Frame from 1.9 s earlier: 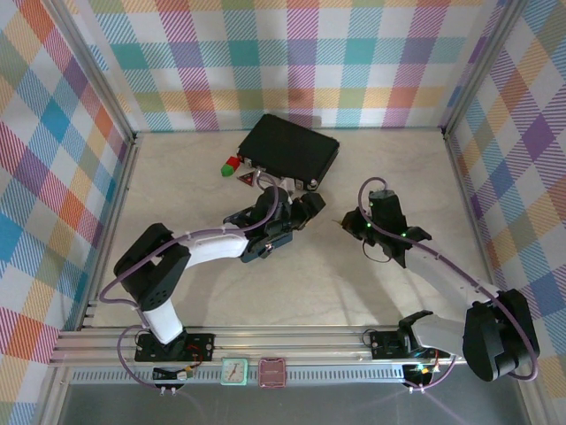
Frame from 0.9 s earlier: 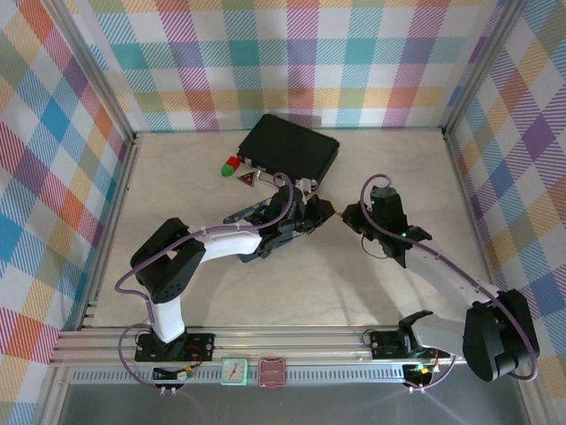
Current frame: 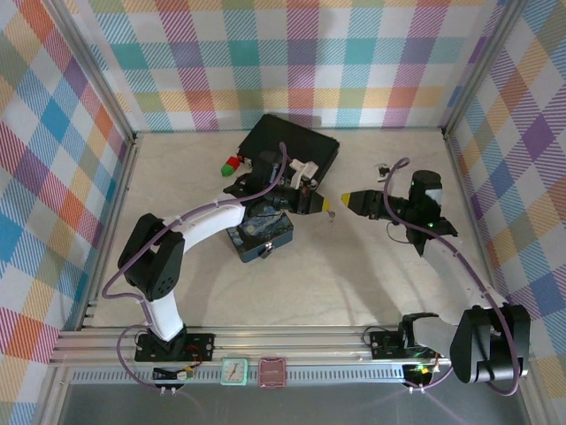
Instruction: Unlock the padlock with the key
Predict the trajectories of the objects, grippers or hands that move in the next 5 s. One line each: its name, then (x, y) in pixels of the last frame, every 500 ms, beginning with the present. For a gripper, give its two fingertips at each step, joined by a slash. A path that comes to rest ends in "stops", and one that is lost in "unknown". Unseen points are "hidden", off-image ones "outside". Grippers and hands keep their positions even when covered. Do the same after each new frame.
small silver keys on a ring: (331, 214) (329, 212) (327, 209) (327, 208) (327, 207) (328, 203) (326, 202) (323, 201) (327, 196) (331, 190) (334, 187)
robot's left gripper: (329, 206)/(329, 206) (328, 203)/(328, 203) (328, 200)/(328, 200) (328, 200)/(328, 200) (298, 187)/(313, 181) (297, 196)/(311, 179) (315, 199)/(324, 185) (318, 197)/(323, 190) (319, 193)/(319, 193) (318, 178)/(318, 177) (334, 174)/(334, 174)
robot's right gripper: (343, 197)/(348, 197) (333, 215)/(336, 213) (327, 215)/(329, 214) (329, 212)/(329, 212) (331, 211)/(331, 211) (330, 207)/(330, 207) (329, 203)/(330, 203) (324, 201)/(325, 201) (326, 203)/(326, 202) (341, 190)/(350, 186) (343, 178)/(348, 177)

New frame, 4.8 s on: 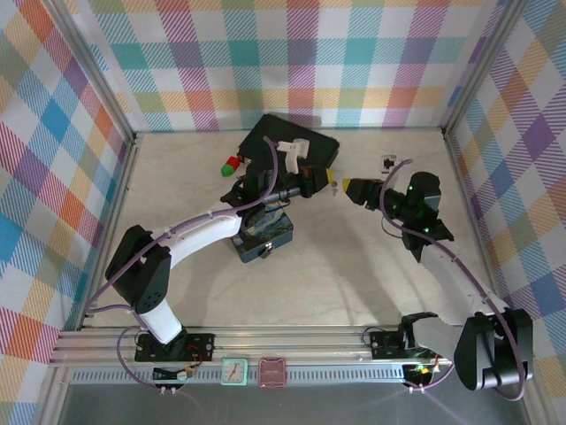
blue Starry Night tin box: (259, 229) (259, 229) (259, 229) (259, 229) (259, 229) (259, 229) (259, 229) (259, 229) (260, 224) (260, 214) (260, 213)
small silver keys on a ring: (333, 187) (336, 186) (336, 185) (337, 187) (335, 187) (333, 191) (329, 197) (326, 209) (325, 222) (325, 222) (324, 226)
robot's left gripper: (331, 172)/(331, 172) (335, 171)/(335, 171) (336, 168)/(336, 168) (335, 171)/(335, 171) (334, 171)/(334, 171) (330, 171)/(333, 172) (302, 170)/(316, 165) (291, 201)/(310, 197) (257, 248)/(281, 251) (255, 242)/(281, 244) (266, 245)/(281, 246)
robot's right gripper: (345, 181)/(353, 181) (339, 185)/(342, 183) (339, 186)/(340, 184) (339, 185)/(340, 183) (334, 185)/(334, 184) (334, 186)/(334, 186) (330, 190)/(330, 190) (328, 206)/(328, 206) (324, 220)/(325, 220) stops

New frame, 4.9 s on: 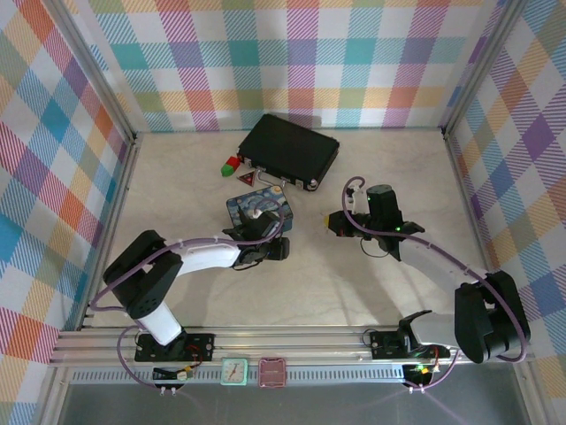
blue Starry Night tin box: (260, 213) (258, 212) (257, 211) (256, 211) (262, 211) (272, 206) stops
small silver keys on a ring: (325, 225) (321, 233) (317, 240) (311, 248) (300, 255) (302, 248) (304, 242) (303, 242) (300, 242) (299, 240) (297, 238)
robot's left gripper: (265, 245)/(283, 246) (263, 242)/(276, 239) (265, 240)/(271, 238) (277, 239)/(280, 237) (283, 237)/(285, 235) (293, 228)/(294, 227) stops
robot's right gripper: (327, 221)/(327, 221) (326, 216)/(327, 216) (324, 216)/(324, 216) (307, 248)/(307, 248) (300, 250)/(300, 250) (303, 244)/(303, 244) (309, 240)/(309, 240) (304, 241)/(305, 241) (301, 240)/(301, 240) (299, 237)/(300, 237) (298, 235)/(298, 235)

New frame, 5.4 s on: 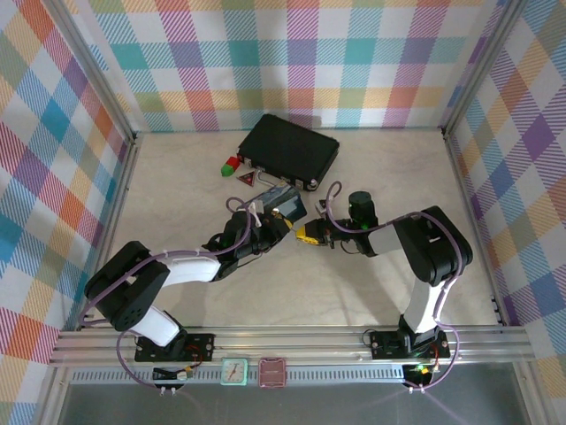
blue Starry Night tin box: (276, 206) (282, 203) (287, 201) (283, 209) (283, 208) (284, 205) (291, 204) (293, 202) (294, 206) (295, 209) (296, 211)
small silver keys on a ring: (296, 236) (297, 233) (298, 229) (297, 237) (301, 239) (306, 238) (310, 238) (312, 237) (309, 240) (307, 242) (306, 243)
robot's left gripper: (289, 228)/(290, 226) (290, 226)/(292, 225) (294, 220)/(295, 219) (289, 226)/(291, 225) (290, 232)/(292, 230) (295, 230)/(297, 228) (302, 231)/(304, 229) (305, 231)/(306, 229) (305, 231)/(306, 229) (302, 233)/(306, 229) (302, 239)/(306, 234)
robot's right gripper: (298, 234)/(298, 234) (298, 233)/(298, 234) (297, 226)/(297, 226) (294, 229)/(296, 231) (298, 234)/(302, 237) (307, 239)/(313, 242) (312, 239)/(317, 242) (314, 235)/(317, 238) (308, 235)/(309, 236) (307, 237)/(307, 237) (306, 245)/(306, 245)

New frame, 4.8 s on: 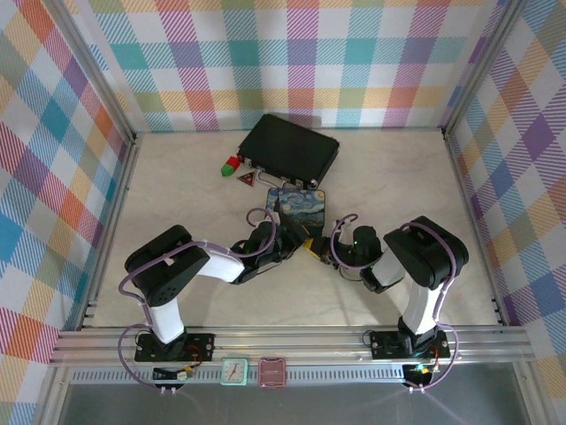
small metal padlock: hidden hidden hidden hidden hidden hidden (301, 226) (299, 231) (298, 237) (296, 243) hidden
small silver keys on a ring: (305, 243) (307, 242) (311, 248) (309, 247) (309, 243) (307, 241) (308, 238) (306, 242) (304, 249) (302, 255) (301, 259)
robot's left gripper: (301, 240)/(308, 233) (305, 235)/(306, 234) (307, 237)/(308, 236) (307, 237)/(308, 236) (308, 237)/(309, 236) (307, 236)/(308, 235) (306, 235)/(307, 234) (309, 230)/(309, 229) (301, 243)/(302, 242) (282, 248)/(289, 234) (263, 227)/(276, 211)
robot's right gripper: (305, 245)/(305, 245) (308, 245)/(308, 245) (310, 243)/(314, 246) (310, 249)/(314, 253) (308, 241)/(312, 245) (311, 241)/(311, 242) (308, 241)/(308, 242) (312, 237)/(312, 238) (315, 226)/(318, 236) (322, 229)/(335, 235) (294, 252)/(308, 249)

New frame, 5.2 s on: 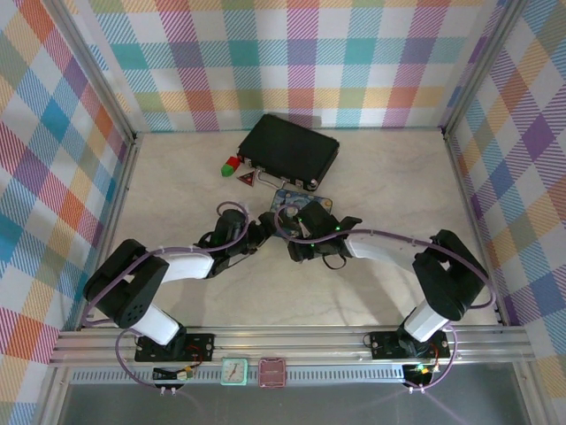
blue Starry Night tin box: (299, 217) (297, 211) (296, 211) (296, 210) (296, 205) (296, 200) (297, 201) (298, 204) (299, 207) (302, 207) (304, 207)
small metal padlock: hidden (302, 243) (302, 242) (301, 240) (297, 236) (294, 231) (295, 231) (300, 234) (304, 236) (306, 235) (309, 236)
small silver keys on a ring: (301, 259) (305, 251) (305, 248) (303, 247) (299, 244) (294, 241) (295, 242) (299, 245) (304, 247) (307, 247) (309, 249)
robot's left gripper: (265, 235)/(279, 221) (285, 245)/(301, 236) (294, 242)/(308, 235) (271, 239)/(289, 228) (277, 237)/(292, 228) (286, 234)/(296, 224) (292, 226)/(294, 221) (298, 234)/(298, 232) (304, 237)/(304, 236) (305, 236)/(306, 235) (310, 237)/(311, 236)
robot's right gripper: (295, 251)/(309, 246) (306, 236)/(321, 234) (326, 232)/(338, 232) (306, 242)/(316, 242) (297, 239)/(305, 238) (296, 231)/(298, 232) (292, 223)/(294, 225) (300, 229)/(304, 233) (302, 228)/(303, 230) (309, 226)/(315, 230) (312, 239)/(317, 243)

